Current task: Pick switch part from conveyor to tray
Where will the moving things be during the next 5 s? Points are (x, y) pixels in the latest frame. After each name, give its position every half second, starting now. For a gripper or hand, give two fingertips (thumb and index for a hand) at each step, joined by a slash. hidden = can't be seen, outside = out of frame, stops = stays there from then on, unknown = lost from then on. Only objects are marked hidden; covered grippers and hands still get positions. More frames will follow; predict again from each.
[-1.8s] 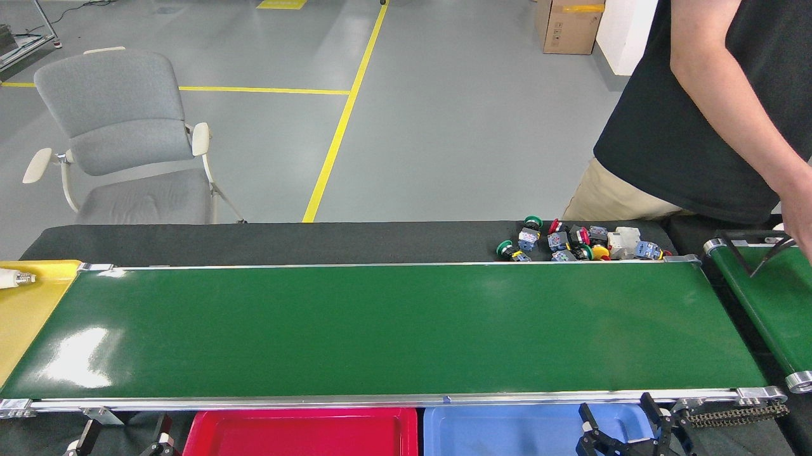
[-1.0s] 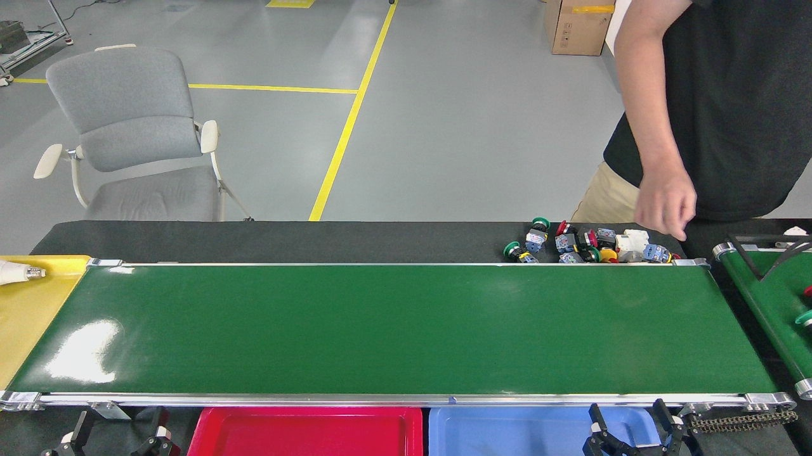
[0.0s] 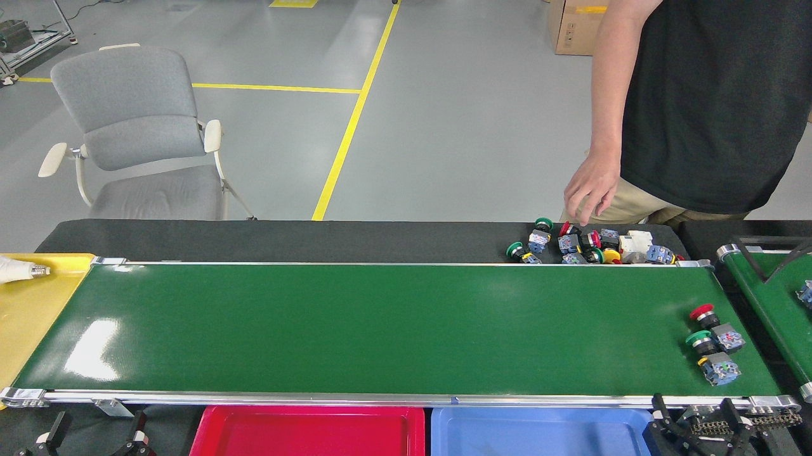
green push-button switch: (712, 358) (689, 364) (668, 365) (494, 411) (393, 438) hidden hidden hidden hidden hidden hidden
red push-button switch: (717, 328) (696, 334) (672, 333) (656, 336) (633, 335) (602, 333) (576, 333) (546, 332) (452, 401) (376, 447) (366, 444)
green push-button switch: (808, 298) (797, 311) (757, 318) (737, 326) (712, 329) (682, 328) (656, 328) (629, 327) (599, 325) (564, 321) (535, 319)
red push-button switch: hidden hidden hidden hidden (755, 335) (726, 333) (699, 334) (671, 334) (641, 331) (606, 327) (576, 326)
white circuit breaker: hidden hidden hidden hidden hidden (807, 320) (786, 334) (763, 339) (736, 338) (700, 333) (671, 331)
green push-button switch: (539, 236) (562, 239) (565, 241) hidden hidden hidden hidden hidden (778, 352) (753, 347) (723, 346)
red push-button switch: (568, 238) (579, 242) (588, 244) hidden hidden hidden hidden hidden (809, 324) (788, 319) (751, 318)
red push-button switch: (664, 255) (673, 258) (697, 249) hidden hidden hidden hidden hidden hidden (802, 375) (783, 371)
red push-button switch: (604, 238) (617, 242) (625, 246) (634, 249) (637, 250) (637, 250) (643, 253) (645, 253) (647, 256) (732, 233) (801, 224)
white circuit breaker: (636, 247) (650, 251) (657, 251) (667, 255) (670, 256) (669, 255) hidden hidden hidden hidden hidden
green push-button switch: (524, 255) (534, 257) (538, 258) (546, 260) (549, 260) (549, 260) (583, 245) (652, 217) hidden (799, 213) (803, 218)
yellow push-button switch: (613, 256) (626, 261) (633, 261) (642, 264) (645, 265) (644, 265) (650, 267) (652, 267) (652, 268) (640, 264) (628, 258)
green push-button switch: (582, 258) (596, 262) (605, 263) (614, 266) (617, 266) (616, 266) (622, 268) (625, 269) (625, 270) (615, 267) (606, 263)
red push-button switch: hidden hidden (637, 269) (647, 272) (650, 273) stops
hand on the left: (606, 209)/(582, 225) (592, 239)/(579, 251) (592, 231)/(572, 255) outside outside (605, 236)/(575, 245) (601, 242)/(571, 254) (665, 212)/(641, 227) (678, 234)/(643, 251) (653, 256)/(616, 273) (640, 250)/(615, 270)
hand on the right: outside (669, 243)/(676, 265) (691, 227)/(703, 248) outside outside (714, 225)/(726, 255) outside outside (802, 214)/(809, 228) (791, 214)/(789, 213) (792, 218)/(782, 207)
robot's left gripper: (75, 417)/(143, 417) (79, 410)/(147, 411) (82, 403)/(150, 407) (84, 401)/(151, 406) (107, 383)/(171, 392) (106, 389)/(169, 397) (110, 383)/(173, 391) (120, 387)/(181, 397) (121, 389)/(182, 400) (109, 390)/(171, 399) (109, 381)/(171, 390)
robot's right gripper: (727, 402)/(663, 397) (729, 378)/(668, 370) (672, 358)/(665, 358) (539, 360)/(538, 361) (421, 400)/(384, 450) (768, 451)/(706, 439) (620, 357)/(567, 359) (548, 335)/(544, 335) (469, 384)/(430, 430) (575, 394)/(525, 412) (708, 418)/(647, 412)

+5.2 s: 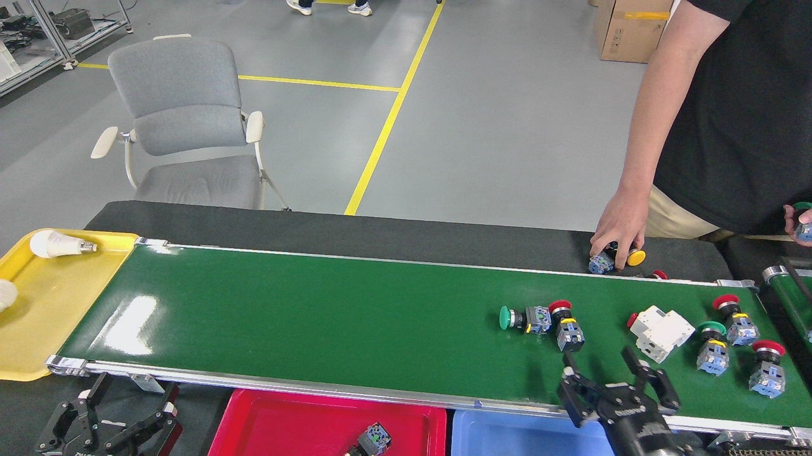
green push-button switch: (525, 319) (500, 314) (475, 305) (440, 302) (403, 301) (363, 299) (334, 298) (319, 295) (341, 329) hidden hidden
red push-button switch: (566, 326) (537, 321) (490, 332) (412, 364) (398, 415) (398, 437) (395, 437) (397, 436) (400, 435) (405, 434) (410, 433)
white circuit breaker: (661, 332) (631, 330) (607, 328) (578, 326) (542, 322) (501, 317) (470, 314) (445, 312) (423, 311) (403, 309) (374, 308)
green push-button switch: (713, 348) (683, 345) (657, 345) (627, 343) (588, 337) (546, 330) (513, 326) (489, 323) (464, 315) (442, 312) (413, 311)
red push-button switch: (735, 319) (706, 317) (684, 317) (655, 316) (617, 311) (575, 302) (544, 299) (519, 298) (500, 296) (480, 296) (451, 294)
red push-button switch: (768, 369) (735, 366) (709, 365) (678, 364) (638, 357) (593, 349) (560, 345) (520, 339) (498, 333) (413, 381) (375, 418)
red push-button switch: (807, 231) (786, 324) (767, 354) (738, 354) (698, 347) (652, 336) (619, 331) (592, 330) (570, 330) (549, 333) (519, 330)
white circuit breaker: hidden hidden hidden (796, 343) (769, 340) (723, 330) (689, 325) (662, 323) (641, 326) (621, 329) (590, 326)
green push-button switch: (806, 222) hidden hidden hidden (811, 355) (770, 342) (729, 334) (701, 333) (680, 336) (661, 341) (628, 338)
yellow push-button switch: (625, 256) hidden hidden hidden (811, 314) (792, 317) (760, 340) (731, 344) (708, 347) (688, 353) (655, 349)
green push-button switch: (605, 261) hidden hidden hidden hidden hidden (811, 324) (785, 324) (747, 355) (719, 375) (683, 372)
red push-button switch: (658, 276) (660, 276) (664, 278) (666, 278) (708, 245) hidden hidden hidden hidden hidden hidden
hand on the left: (638, 247)/(619, 269) (782, 226)/(788, 235) outside (688, 281)/(634, 279) (721, 239)/(693, 254) (761, 195)/(757, 221) (732, 200)/(726, 220) (677, 223)/(666, 237) (676, 238)/(660, 251) (689, 246)/(670, 259) (686, 239)/(671, 253)
hand on the right: (799, 220)/(788, 210) outside outside (798, 229)/(794, 243) (787, 218)/(772, 233) outside outside outside outside outside outside
robot's left gripper: (113, 379)/(174, 389) (121, 378)/(182, 388) (130, 373)/(190, 386) (130, 373)/(189, 385) (211, 341)/(263, 368) (346, 305)/(387, 341) (329, 284)/(369, 308) (317, 283)/(329, 288) (350, 316)/(353, 319) (327, 391)/(364, 442) (198, 387)/(248, 410)
robot's right gripper: (626, 350)/(572, 355) (547, 317)/(499, 328) (499, 310)/(497, 310) (442, 337)/(437, 339) (422, 355)/(372, 392) (656, 404)/(594, 400) (591, 355)/(536, 361) (507, 331)/(485, 336) (494, 332)/(493, 332) (443, 365)/(402, 389) (439, 369)/(389, 405)

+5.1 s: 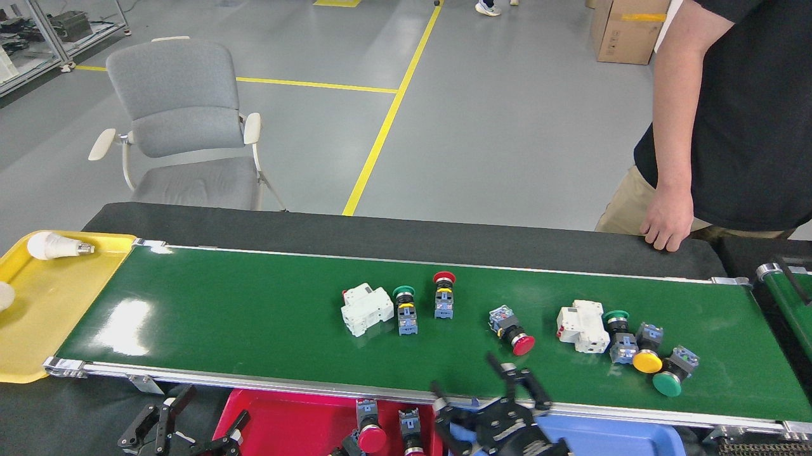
white circuit breaker: (367, 308) (319, 310) (298, 307) (280, 305) (275, 301) (286, 315) (318, 337) (371, 348) (447, 398) (495, 448) (494, 450)
green push-button switch: (406, 310) (359, 310) (338, 308) (316, 307) (307, 306) (291, 305) (268, 302) (242, 300) (212, 301) (189, 299) (163, 298)
red push-button switch: (444, 294) (397, 293) (377, 292) (350, 290) (339, 287) (329, 284) (309, 282) (283, 281) (253, 282) (231, 280) (205, 279)
red push-button switch: (369, 426) (374, 432) (377, 431) (379, 430) stops
red push-button switch: (511, 329) (463, 324) (441, 324) (413, 322) (389, 320) (362, 319) (338, 317) (310, 316) (280, 316) (255, 314) (228, 312)
white circuit breaker: (582, 326) (534, 317) (511, 317) (483, 315) (458, 314) (431, 313) (406, 311) (379, 310) (349, 310) (325, 308) (297, 307)
green push-button switch: (620, 337) (569, 327) (547, 327) (519, 319) (493, 311) (465, 311) (440, 310) (412, 309) (382, 307) (357, 306) (329, 305)
yellow push-button switch: (647, 348) (594, 336) (571, 337) (547, 327) (522, 313) (488, 307) (463, 307) (436, 306) (406, 305) (382, 303) (354, 301)
green push-button switch: (675, 371) (621, 357) (597, 358) (571, 348) (551, 337) (508, 349) (448, 398) (417, 442) stops
red push-button switch: hidden (733, 336) (689, 338) (655, 337) (630, 337) (601, 336) (576, 336) (548, 335) (516, 333) (489, 331) (459, 330)
hand on the left: (685, 237)/(671, 251) (662, 228)/(646, 242) (670, 229)/(652, 244) (672, 230)/(653, 245) (675, 232)/(656, 246) (678, 234)/(660, 248) (684, 236)/(665, 250) stops
robot's left gripper: (198, 391)/(247, 415) (245, 322)/(287, 351) (259, 309)/(297, 332) (265, 310)/(280, 317) (276, 310)/(283, 313) (272, 327)/(279, 332) (294, 338)/(301, 345) (372, 365)/(380, 374) (447, 411)/(464, 434) (446, 406)/outside (151, 371)/(212, 376)
robot's right gripper: (496, 354)/(444, 379) (706, 416)/(648, 416) (631, 361)/(574, 363) (584, 339)/(532, 345) (540, 329)/(531, 331) (525, 330)/(519, 332) (446, 387)/(414, 440) (453, 358)/(419, 405) (742, 416)/(681, 412) (780, 430)/(711, 418) (734, 407)/(670, 405)

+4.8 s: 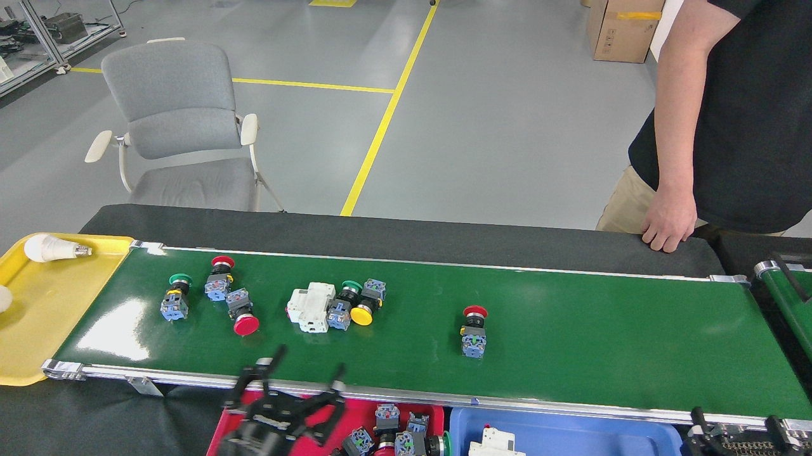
red push-button switch: (355, 445) (350, 446) (343, 447) (332, 449) (338, 448) (355, 445) (356, 447) (355, 447) (353, 447) (350, 447) (341, 447)
red push-button switch: (416, 436) (413, 436) (405, 437) (394, 438) (400, 437) (417, 436) (417, 436) (416, 436) (414, 436) (410, 435) (401, 434)
white circuit breaker: (496, 450) (492, 450) (485, 448) (475, 445) (480, 447) (497, 450) (497, 450) (496, 450) (492, 449) (489, 447) (479, 444)
green push-button switch: (176, 298) (145, 298) (105, 303) (58, 315) (17, 327) (42, 308) (40, 309) (36, 312) (32, 314) (27, 318) (10, 331)
red push-button switch: (218, 279) (188, 279) (151, 283) (105, 293) (90, 288) (100, 274) (76, 288) (72, 289) (69, 291) (64, 296) (47, 308)
red push-button switch: (387, 431) (382, 431) (375, 432) (363, 433) (369, 432) (388, 430) (388, 431) (385, 431) (383, 430) (380, 429) (370, 429)
red push-button switch: (241, 312) (210, 312) (170, 317) (136, 325) (174, 341) (301, 412) (338, 426) (336, 426) (334, 426) (331, 426) (323, 425)
white circuit breaker: (311, 307) (280, 307) (241, 309) (196, 316) (218, 320) (228, 309) (200, 308) (170, 307) (138, 307) (115, 306) (99, 307)
green push-button switch: (343, 305) (311, 304) (273, 306) (229, 312) (246, 302) (268, 285) (243, 284) (215, 283) (188, 283) (162, 284) (139, 290)
yellow push-button switch: (368, 301) (335, 300) (299, 302) (256, 308) (271, 297) (301, 284) (273, 282) (246, 281) (218, 281) (191, 282) (166, 285)
green push-button switch: (422, 445) (419, 445) (411, 445) (400, 445) (406, 445) (424, 443) (423, 445) (421, 444) (419, 443) (416, 443) (407, 441)
red push-button switch: (473, 331) (440, 328) (401, 327) (358, 329) (337, 327) (332, 320) (302, 319) (272, 318) (243, 316) (215, 318) (185, 321)
hand on the left: (688, 237)/(669, 251) (682, 236)/(664, 250) (669, 230)/(650, 245) (647, 223)/(630, 238) (655, 227)/(638, 241) (691, 239)/(671, 253) (675, 227)/(657, 241) (565, 176)/(554, 184) (451, 146)/(442, 148) (401, 138)/(392, 145) (306, 142)/(297, 149)
hand on the right: outside outside (806, 228)/(811, 237) (783, 220)/(794, 231) (794, 226)/(804, 237) outside outside outside (603, 171)/(606, 181) (495, 191)/(501, 199) (396, 206)/(403, 215)
robot's left gripper: (290, 351)/(344, 370) (153, 374)/(210, 381) (138, 323)/(191, 324) (135, 326)/(148, 325) (159, 330)/(165, 330) (284, 398)/(326, 434) (198, 383)/(250, 401) (149, 365)/(205, 368) (108, 318)/(164, 313) (98, 308)/(152, 298) (77, 314)/(106, 308)
robot's right gripper: (773, 420)/(704, 412) (718, 402)/(655, 404) (709, 402)/(647, 405) (689, 399)/(630, 404) (681, 399)/(623, 406) (703, 414)/(642, 417) (704, 416)/(643, 419) (701, 416)/(641, 420) (700, 416)/(639, 420) (696, 415)/(636, 419) (652, 407)/(596, 417)

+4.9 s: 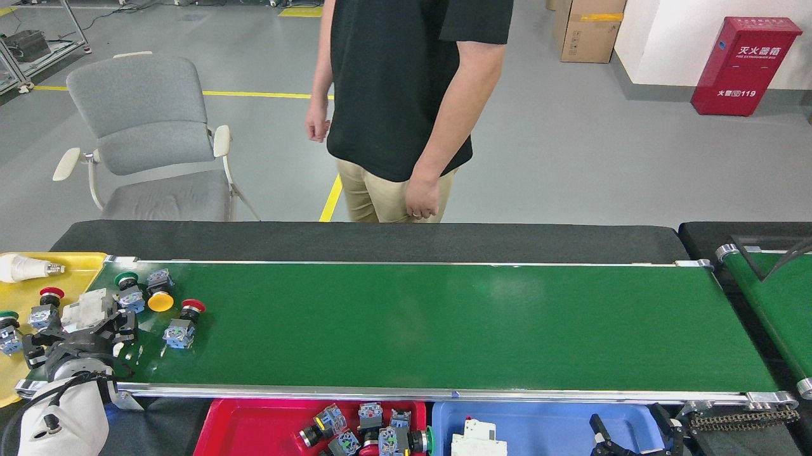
red push-button switch: (340, 447) (344, 447) (350, 447) (358, 446) (358, 446) (359, 446) (361, 446) (363, 446) (364, 446) (357, 447) (342, 449)
red push-button switch: (400, 434) (403, 434) (408, 434) (417, 434) (418, 434) (419, 435) (422, 436) (424, 437) (425, 437) (418, 437) (402, 437)
white circuit breaker: (478, 443) (483, 445) (488, 446) (497, 448) (498, 449) (499, 450) (500, 451) (503, 452) (504, 452) (496, 451) (481, 448)
green push-button switch: (8, 333) (15, 327) (25, 319) (43, 309) (43, 309) (45, 308) (47, 306) (51, 304) (53, 303) (39, 316) (12, 300)
red push-button switch: (46, 309) (52, 303) (62, 297) (79, 288) (79, 287) (80, 286) (81, 286) (78, 284) (77, 282) (63, 293) (28, 286)
red push-button switch: (369, 429) (373, 429) (379, 429) (388, 429) (390, 429) (390, 429) (391, 430) (394, 431) (395, 431) (387, 431) (372, 432)
red push-button switch: (322, 426) (326, 425) (331, 424) (340, 424) (340, 424) (342, 424) (343, 424) (345, 423) (346, 423) (339, 425) (323, 431)
white circuit breaker: (90, 312) (125, 293) (200, 289) (408, 346) (515, 440) (531, 431) (588, 446) (610, 455) (612, 455) (602, 453) (583, 448)
green push-button switch: (131, 293) (164, 281) (189, 271) (177, 266) (153, 265) (132, 262) (113, 263) (105, 267) (104, 268) (84, 279) (53, 295)
yellow push-button switch: (160, 290) (184, 272) (202, 257) (193, 249) (169, 247) (147, 246) (125, 247) (110, 249) (102, 253) (68, 274) (38, 296)
green push-button switch: (406, 441) (410, 442) (415, 442) (424, 443) (425, 443) (427, 443) (428, 444) (429, 445) (430, 445) (423, 445) (409, 445)
red push-button switch: (183, 324) (191, 313) (199, 302) (199, 292) (172, 290) (150, 288) (127, 284) (102, 286) (84, 304) (72, 312) (44, 332)
hand on the left: (325, 133)/(316, 141) (255, 166)/(244, 173) (198, 194)/(186, 200) (190, 200)/(180, 205) (188, 204)/(177, 208) (188, 202)/(177, 207) (184, 199)/(174, 204) (186, 198)/(175, 202) (152, 217)/(129, 223) (83, 265)/(40, 284) (53, 269)/(16, 299)
hand on the right: (407, 208)/(414, 217) (364, 200)/(374, 211) (328, 191)/(341, 203) (322, 179)/(332, 191) (320, 177)/(331, 188) (322, 178)/(332, 189) (316, 184)/(326, 197) (317, 185)/(328, 197) (319, 182)/(330, 193) (296, 181)/(306, 194) (178, 235)/(173, 256)
robot's left gripper: (70, 317)/(114, 308) (86, 311)/(104, 307) (176, 269)/(191, 270) (416, 345)/(429, 355) (477, 404)/outside (312, 347)/(366, 362) (126, 375)/(187, 370) (139, 381)/(198, 381) (147, 378)/(204, 381) (135, 375)/(193, 383) (96, 410)/(156, 413)
robot's right gripper: (653, 407)/(597, 417) (652, 407)/(597, 417) (677, 408)/(619, 415) (720, 414)/(658, 413) (789, 424)/(719, 415) (790, 425)/(720, 417) (787, 425)/(718, 418) (787, 432)/(718, 425) (778, 429)/(711, 425) stops

